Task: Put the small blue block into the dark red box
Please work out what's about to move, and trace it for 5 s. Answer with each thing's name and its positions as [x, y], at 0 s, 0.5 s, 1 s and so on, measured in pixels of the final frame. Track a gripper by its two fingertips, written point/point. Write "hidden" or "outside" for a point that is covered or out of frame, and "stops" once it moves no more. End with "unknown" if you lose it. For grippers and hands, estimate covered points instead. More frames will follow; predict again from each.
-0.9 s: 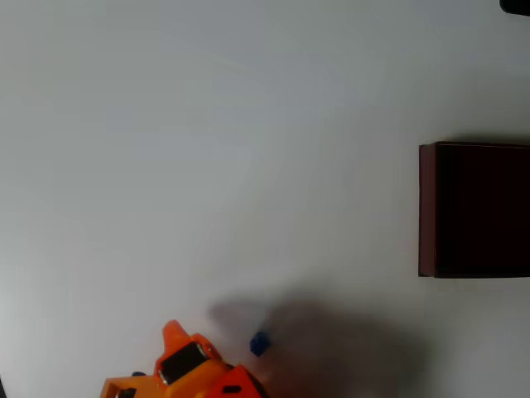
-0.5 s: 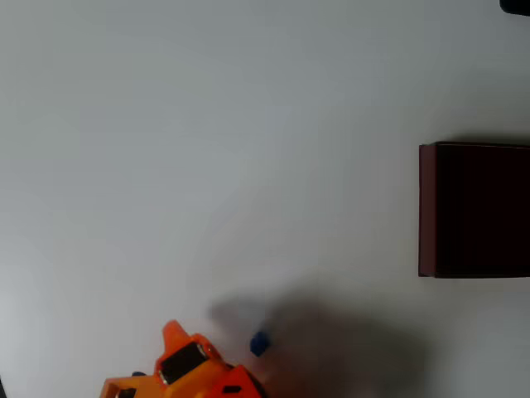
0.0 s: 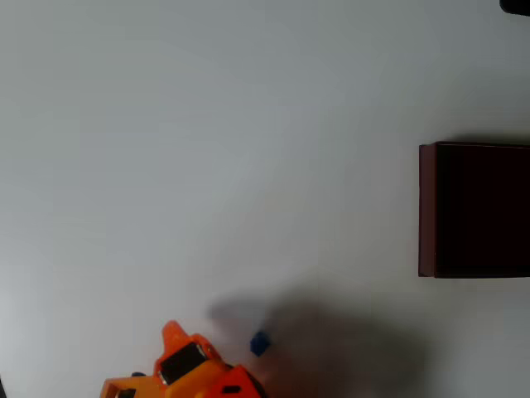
gripper: [176, 330]/[176, 330] [154, 341]/[154, 341] [134, 354]/[134, 354] [165, 352]/[168, 349] [225, 291]/[225, 291] [236, 324]/[261, 328] [245, 344]/[286, 360] [257, 346]/[295, 367] [249, 334]/[285, 354] [246, 336]/[281, 356] [253, 338]/[276, 350]

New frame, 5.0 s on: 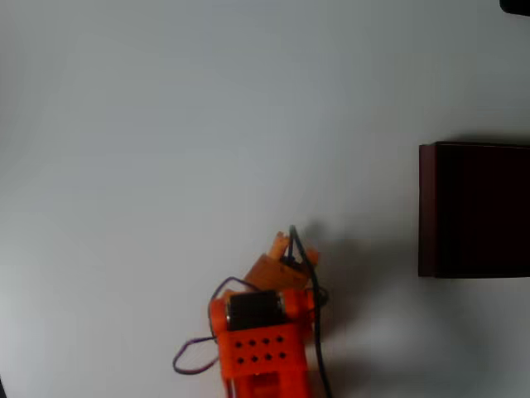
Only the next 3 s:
gripper: [253, 338]/[276, 350] [265, 340]/[270, 343] [353, 257]/[360, 256] [474, 242]/[480, 240] [474, 246]/[499, 238] [402, 267]/[409, 261] [214, 301]/[214, 301]

